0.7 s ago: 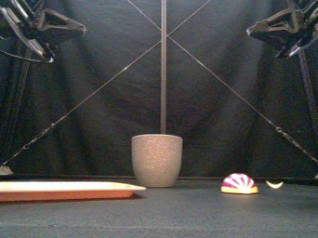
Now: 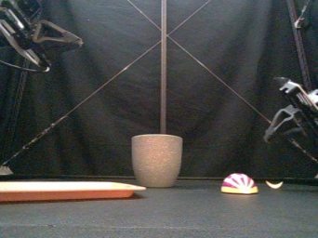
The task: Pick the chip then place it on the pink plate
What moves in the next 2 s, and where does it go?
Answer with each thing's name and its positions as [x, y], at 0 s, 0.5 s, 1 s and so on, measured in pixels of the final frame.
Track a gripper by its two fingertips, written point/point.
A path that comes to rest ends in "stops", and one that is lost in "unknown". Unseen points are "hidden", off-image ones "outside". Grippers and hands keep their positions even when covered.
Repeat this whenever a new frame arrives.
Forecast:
right gripper: [266, 141]/[275, 143] [267, 154]/[281, 160] [267, 166]/[288, 177] [263, 174]/[287, 186] [255, 174]/[278, 185]

